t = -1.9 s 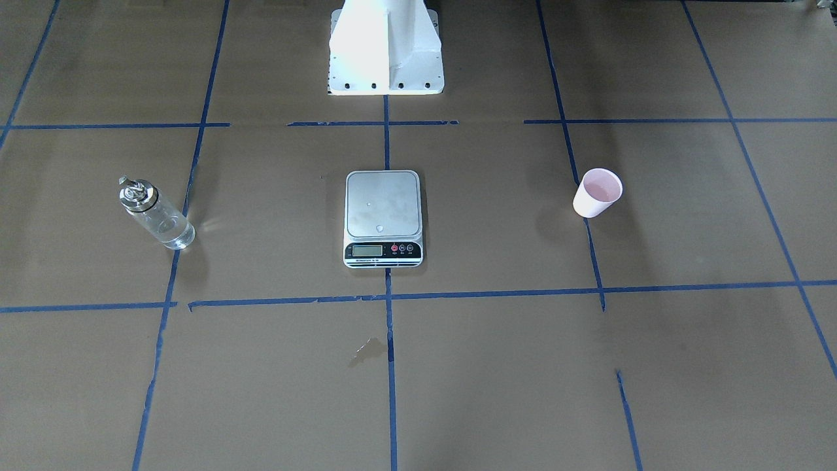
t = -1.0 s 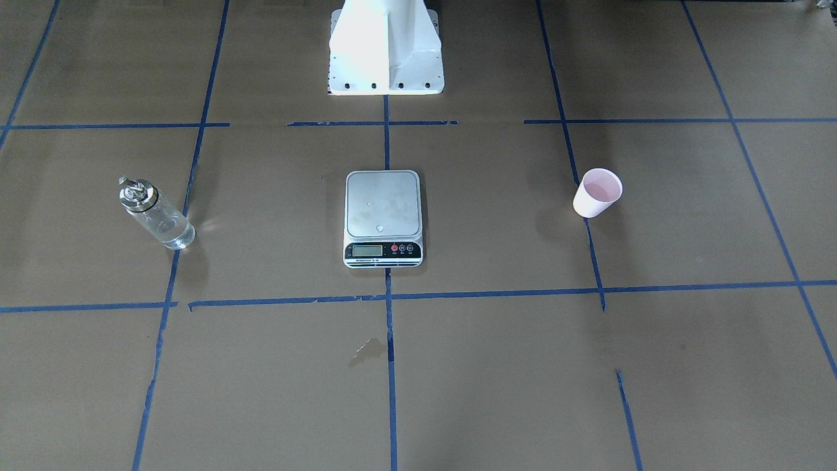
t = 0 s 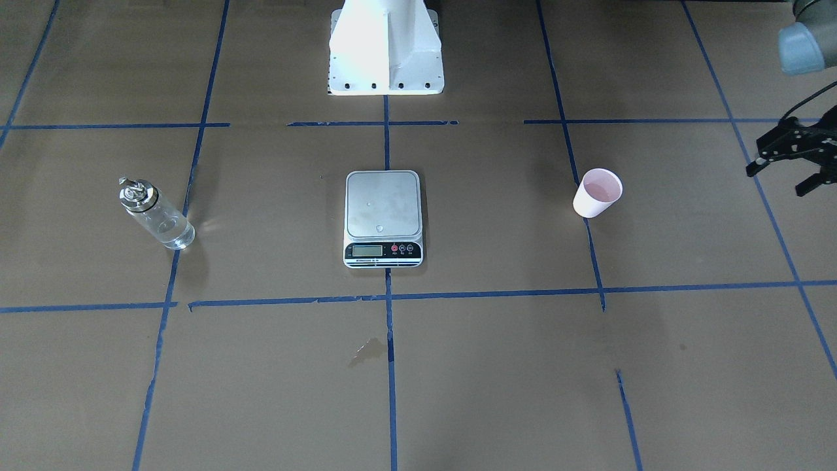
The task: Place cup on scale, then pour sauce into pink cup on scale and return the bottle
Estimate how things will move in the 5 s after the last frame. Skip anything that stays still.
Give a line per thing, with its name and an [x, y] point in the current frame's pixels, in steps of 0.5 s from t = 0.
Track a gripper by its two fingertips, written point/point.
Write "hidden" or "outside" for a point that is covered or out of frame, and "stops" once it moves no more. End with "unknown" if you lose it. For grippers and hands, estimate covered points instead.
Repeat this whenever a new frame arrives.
pink cup: [596, 192] [596, 192] [596, 192] [596, 192] [581, 192] [495, 191] [410, 190] [384, 191] [381, 192] stops
robot's left gripper: [794, 192]/[748, 174] [693, 182]/[652, 172] [656, 189]/[616, 184] [642, 193]/[606, 189] [618, 191]/[605, 190] [558, 197]/[557, 197] [430, 190]/[428, 191] [390, 184]/[388, 184] [394, 185]/[393, 185] [396, 187]/[395, 188] [412, 168]/[384, 173]

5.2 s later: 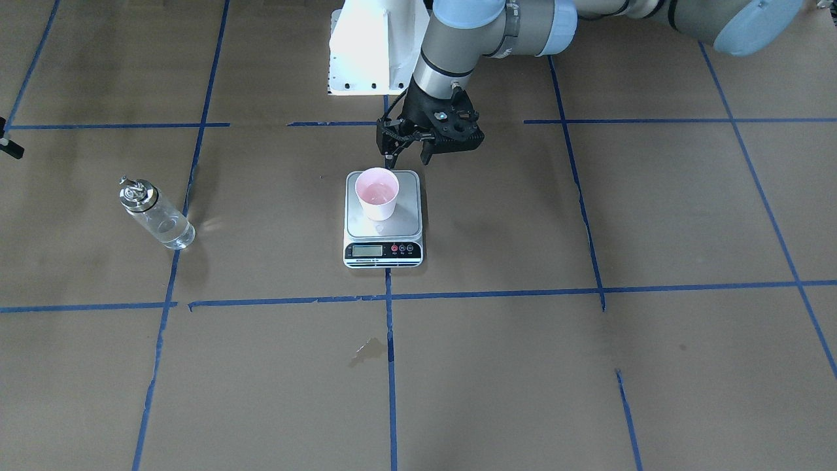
robot's left gripper: [422, 162]/[390, 166] [435, 168]/[400, 171] [479, 192]/[436, 191] [553, 212]/[501, 206] [671, 223]/[614, 211] [753, 223]/[693, 207] [758, 222]/[697, 207] [758, 220]/[697, 205] [761, 218]/[700, 203] [763, 217]/[702, 203] [768, 216]/[706, 201]
robot's right gripper: [20, 154]/outside [113, 161]/[74, 179] [176, 166]/[133, 181] [193, 175]/[147, 186] [183, 182]/[133, 189] [181, 189]/[131, 195] [181, 200]/[130, 204] [180, 200]/[129, 204] [183, 202]/[132, 206] [183, 213]/[132, 216] [183, 218]/[134, 222]

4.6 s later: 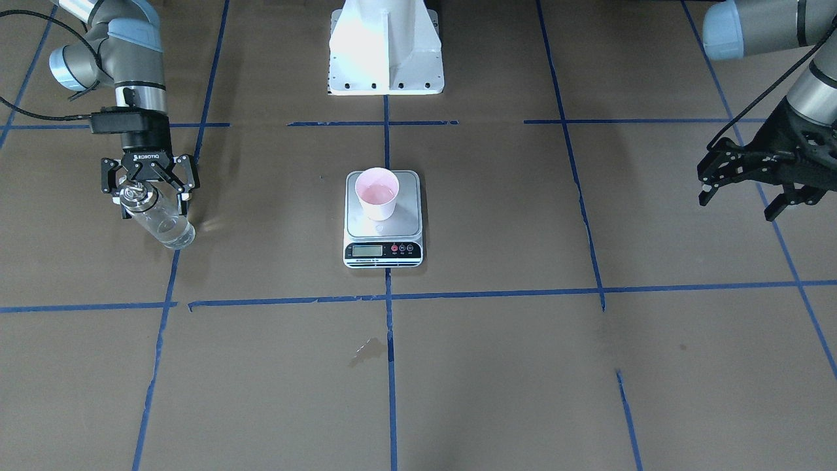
clear bottle with metal spout: [157, 215] [164, 213] [171, 212] [187, 208] [226, 200] [265, 191] [274, 190] [277, 191] [280, 193] [284, 197] [285, 199]
robot's right gripper: [182, 215]/[131, 218] [183, 220]/[137, 223] [179, 222]/[140, 225] [208, 223]/[166, 225] [266, 209]/[225, 210] [294, 202]/[255, 201] [302, 196]/[268, 192] [299, 196]/[279, 188] [296, 204]/[284, 195] [298, 210]/[292, 200] [293, 215]/[295, 204]

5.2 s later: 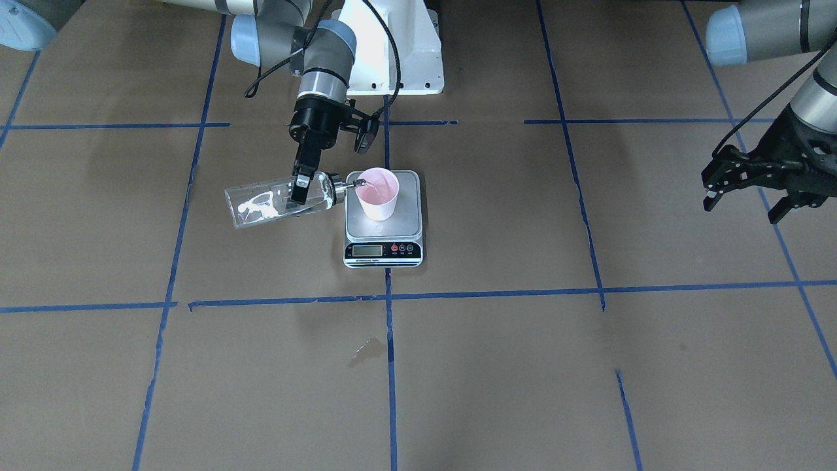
clear bottle with metal spout: [285, 200] [283, 201] [281, 201] [278, 200] [271, 196] [264, 192] [242, 192] [208, 196] [184, 200] [181, 202] [177, 205]
robot's right gripper: [293, 214]/[297, 204] [294, 213]/[301, 202] [293, 213]/[298, 202] [294, 215]/[287, 203] [319, 207]/[293, 199] [308, 200]/[271, 198] [251, 204]/[213, 204] [221, 209]/[186, 207] [200, 212]/[166, 209] [193, 218]/[158, 214] [193, 218]/[158, 215]

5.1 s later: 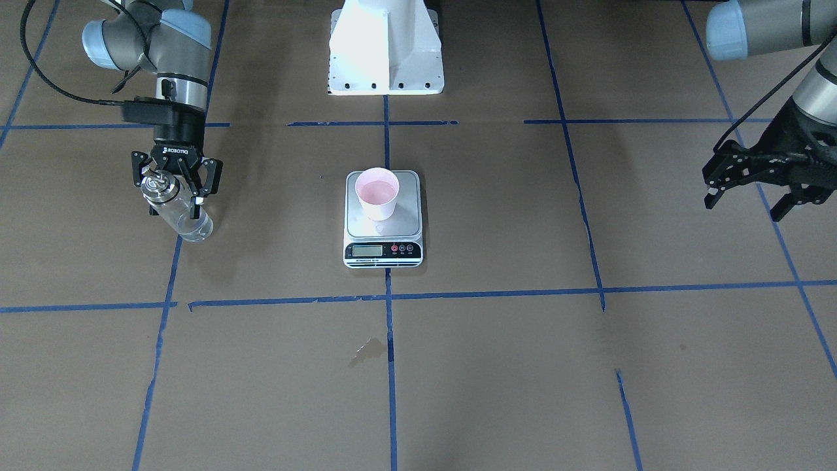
robot's left gripper: [771, 218]/[709, 205] [771, 217]/[709, 205] [771, 217]/[709, 204] [772, 217]/[709, 205] [770, 216]/[708, 205] [770, 216]/[708, 205] [771, 213]/[709, 202] [774, 213]/[713, 203] [782, 206]/[724, 198] outside/[798, 187] outside
robot's right gripper: [193, 218]/[158, 215] [194, 218]/[159, 215] [193, 220]/[159, 216] [196, 219]/[161, 215] [209, 205]/[160, 202] [210, 182]/[161, 180] [185, 165]/[134, 163] [149, 162]/[98, 159] [98, 177]/[41, 173] outside outside

